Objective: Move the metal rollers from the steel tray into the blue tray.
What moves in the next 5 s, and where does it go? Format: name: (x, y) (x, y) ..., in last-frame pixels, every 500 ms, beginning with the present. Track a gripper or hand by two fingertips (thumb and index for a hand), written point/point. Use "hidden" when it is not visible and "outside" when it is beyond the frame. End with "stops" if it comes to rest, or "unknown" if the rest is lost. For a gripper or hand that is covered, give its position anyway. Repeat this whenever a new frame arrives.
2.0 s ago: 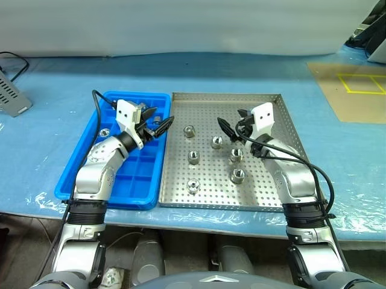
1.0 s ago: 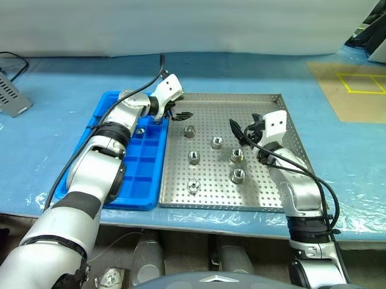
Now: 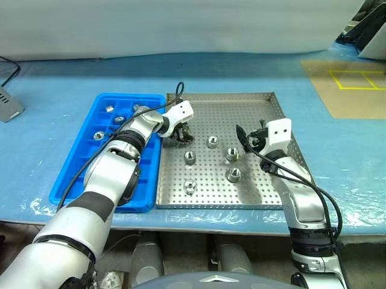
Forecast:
metal roller: (185, 131) (186, 128) (189, 124) (159, 126) (109, 141) (101, 148) (109, 152) hidden hidden (85, 167) (83, 169)
metal roller: (190, 158) (188, 158) (187, 158) (191, 158) (204, 159) (209, 159) (209, 158) (199, 158) (187, 157) stops
metal roller: (190, 187) (189, 187) (187, 188) (191, 187) (202, 187) (206, 187) (206, 187) (198, 186) (188, 185) stops
metal roller: (233, 175) (232, 175) (231, 175) (235, 176) (247, 180) (252, 183) (252, 183) (242, 178) (231, 173) stops
metal roller: (232, 154) (231, 154) (229, 154) (234, 155) (246, 159) hidden (252, 161) (242, 157) (229, 152) stops
metal roller: (212, 141) (211, 141) (209, 141) (214, 142) (227, 145) hidden hidden hidden (209, 141) stops
left gripper: (186, 126)/(194, 140) (189, 123)/(196, 135) (193, 118)/(197, 129) (163, 119)/(168, 131) (111, 134)/(122, 143) (101, 141)/(113, 148) (110, 131)/(125, 141) (149, 131)/(158, 145) (185, 141)/(186, 158) (195, 146)/(195, 164) (193, 150)/(191, 165)
right gripper: (261, 120)/(236, 125) (258, 118)/(234, 123) (254, 115)/(231, 121) (217, 117)/(202, 131) (172, 122)/(167, 143) (161, 125)/(159, 148) (168, 125)/(163, 147) (199, 127)/(189, 146) (231, 132)/(215, 148) (235, 134)/(218, 148) (236, 133)/(218, 147)

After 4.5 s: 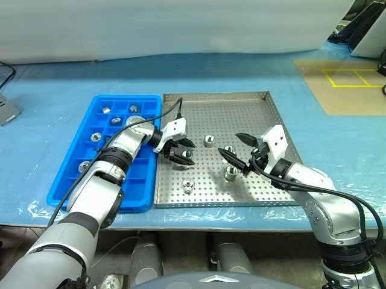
metal roller: (85, 167) (83, 169) (82, 170) hidden hidden hidden hidden (107, 152) hidden hidden hidden
metal roller: (187, 157) (185, 157) (186, 151) (164, 137) (142, 132) (128, 128) hidden hidden hidden hidden hidden
metal roller: (188, 185) (186, 185) (186, 186) (190, 186) (197, 186) (205, 187) (205, 186) (203, 185) (198, 185) (192, 185) (188, 185)
metal roller: (231, 173) (229, 172) (229, 173) (234, 175) (242, 178) (251, 182) (251, 182) (249, 180) (243, 177) (236, 175) (230, 173)
metal roller: (229, 152) (226, 152) (227, 152) (232, 154) hidden hidden hidden (248, 159) (242, 156) (234, 154) (229, 152)
metal roller: (209, 141) (207, 141) (207, 141) (213, 141) (222, 143) (233, 146) hidden hidden (222, 143) (214, 142) (209, 141)
left gripper: (195, 146)/(195, 164) (193, 150)/(191, 165) (193, 148)/(193, 161) (172, 132)/(175, 145) (147, 125)/(153, 136) (130, 123)/(139, 130) (137, 120)/(148, 130) (150, 117)/(162, 131) (167, 132)/(171, 148) (180, 153)/(177, 170) (193, 172)/(183, 190)
right gripper: (235, 134)/(218, 148) (236, 133)/(218, 147) (233, 132)/(215, 146) (212, 123)/(200, 142) (184, 121)/(177, 142) (163, 124)/(161, 146) (165, 123)/(162, 146) (172, 122)/(168, 144) (197, 122)/(187, 141) (218, 129)/(204, 146) (235, 135)/(217, 150)

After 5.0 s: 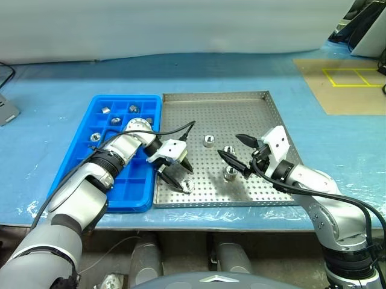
metal roller: (188, 185) (189, 181) (190, 177) (185, 162) (158, 145) (127, 153) (115, 163) (118, 168) (115, 175) hidden hidden
metal roller: (230, 173) (230, 173) (229, 173) (228, 173) (238, 176) (252, 182) (257, 186) (256, 184) (251, 181) (237, 176) (234, 174)
metal roller: (229, 152) (228, 152) (227, 152) (226, 152) (237, 155) hidden hidden hidden (251, 160) (236, 154) (232, 153)
metal roller: (209, 141) (208, 141) (207, 141) (207, 141) hidden (239, 148) hidden hidden (237, 147) (213, 141) (213, 141)
left gripper: (193, 172)/(183, 190) (195, 171)/(187, 188) (197, 171)/(191, 186) (191, 158)/(189, 172) (162, 139)/(166, 152) (127, 147)/(138, 157) (117, 150)/(130, 161) (129, 137)/(143, 151) (150, 126)/(162, 143) (182, 129)/(188, 148) (190, 138)/(193, 158)
right gripper: (235, 135)/(217, 150) (234, 136)/(216, 150) (232, 136)/(214, 151) (225, 135)/(210, 152) (194, 129)/(187, 152) (162, 130)/(163, 157) (154, 132)/(156, 159) (164, 126)/(164, 152) (183, 120)/(177, 143) (216, 129)/(204, 148) (234, 151)/(220, 168)

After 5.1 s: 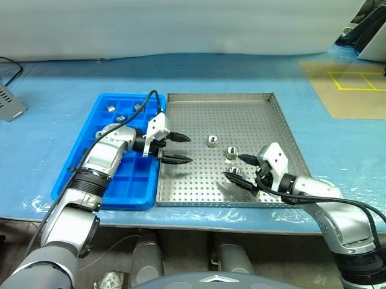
metal roller: hidden hidden hidden hidden (96, 159) (110, 151) (120, 145) (118, 147) (116, 148) hidden hidden
metal roller: hidden hidden hidden hidden hidden (133, 140) (142, 136) (140, 137) (137, 138) (129, 141) hidden
metal roller: hidden hidden hidden hidden (102, 184) (114, 176) (124, 170) (123, 172) (119, 173) (110, 179) (98, 188)
metal roller: (234, 173) (235, 173) (235, 173) (222, 164) (201, 147) (160, 121) (152, 133) (149, 149) (146, 157) (139, 159) (126, 164)
metal roller: (232, 153) (232, 153) (233, 154) (234, 154) hidden hidden hidden (260, 163) (256, 161) (244, 157) (231, 154)
metal roller: (212, 141) (213, 141) (214, 141) (215, 141) (220, 143) (229, 145) hidden (240, 146) (237, 146) (224, 144) (212, 141)
left gripper: (191, 140)/(193, 160) (188, 143)/(190, 162) (185, 144)/(187, 164) (166, 128)/(172, 147) (142, 124)/(152, 142) (102, 134)/(119, 148) (92, 141)/(114, 151) (103, 134)/(123, 145) (114, 131)/(131, 144) (145, 122)/(157, 137) (175, 121)/(184, 136)
right gripper: (238, 156)/(223, 173) (232, 161)/(220, 176) (231, 167)/(221, 178) (217, 157)/(209, 168) (194, 140)/(188, 152) (153, 115)/(148, 129) (145, 128)/(142, 142) (145, 140)/(142, 155) (158, 131)/(152, 148) (205, 120)/(196, 135) (240, 137)/(226, 146)

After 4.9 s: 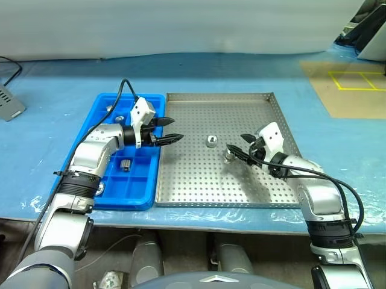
metal roller: (98, 188) (98, 188) (99, 188) (99, 187) (108, 181) (117, 175) (118, 175) (105, 183) (98, 188) stops
metal roller: (125, 164) (126, 164) (127, 164) (128, 164) (137, 160) (146, 157) (147, 157) (134, 161) (126, 164) stops
metal roller: (230, 154) (233, 152) (235, 147) (223, 142) (192, 137) (160, 132) (168, 141) (155, 147) (148, 148) hidden hidden
metal roller: (212, 141) (212, 141) (212, 141) (212, 141) hidden hidden (233, 146) (221, 144) (213, 142) stops
left gripper: (175, 120)/(184, 135) (174, 124)/(183, 139) (167, 127)/(177, 142) (162, 127)/(172, 143) (137, 136)/(151, 150) (113, 144)/(130, 157) (123, 136)/(138, 149) (156, 123)/(167, 138) (169, 122)/(179, 138) (169, 125)/(177, 141) (167, 125)/(176, 141)
right gripper: (240, 135)/(226, 144) (238, 142)/(226, 151) (231, 143)/(220, 151) (219, 137)/(211, 145) (187, 132)/(181, 143) (156, 126)/(152, 141) (165, 118)/(158, 135) (200, 117)/(189, 131) (215, 122)/(200, 133) (214, 125)/(199, 135) (213, 130)/(200, 139)

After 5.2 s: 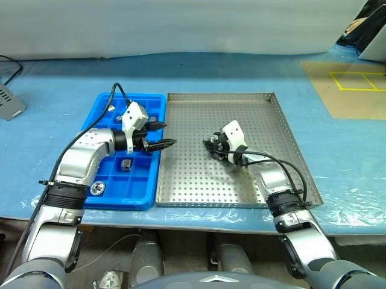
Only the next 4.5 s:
metal roller: hidden hidden (93, 161) hidden hidden (116, 148) hidden hidden hidden hidden
metal roller: hidden hidden hidden (123, 144) hidden hidden hidden (183, 146) stops
metal roller: (98, 188) (98, 187) (103, 184) (108, 181) (115, 177) (121, 173) (113, 178) (102, 185) hidden hidden
metal roller: (126, 164) (127, 164) (132, 162) (138, 160) (144, 158) (150, 155) (141, 159) (130, 163) (126, 164) hidden
metal roller: (214, 139) (209, 136) (185, 130) (171, 133) (163, 151) (156, 169) (150, 179) (142, 188) (139, 191) (138, 192)
left gripper: (167, 125)/(176, 141) (166, 123)/(175, 140) (153, 121)/(166, 137) (131, 134)/(145, 149) (122, 146)/(138, 160) (113, 158)/(131, 171) (138, 144)/(152, 159) (168, 129)/(176, 146) (185, 131)/(186, 149) (187, 139)/(187, 156)
right gripper: (213, 133)/(203, 141) (206, 130)/(197, 139) (177, 124)/(171, 136) (163, 129)/(157, 141) (155, 148)/(150, 161) (148, 166)/(143, 181) (172, 151)/(164, 164) (203, 132)/(190, 141) (222, 138)/(207, 146) (224, 141)/(208, 151)
human hand: outside outside (73, 141)/(87, 132) (118, 142)/(125, 137) (120, 125)/(127, 122) (122, 108)/(129, 107) outside outside outside outside

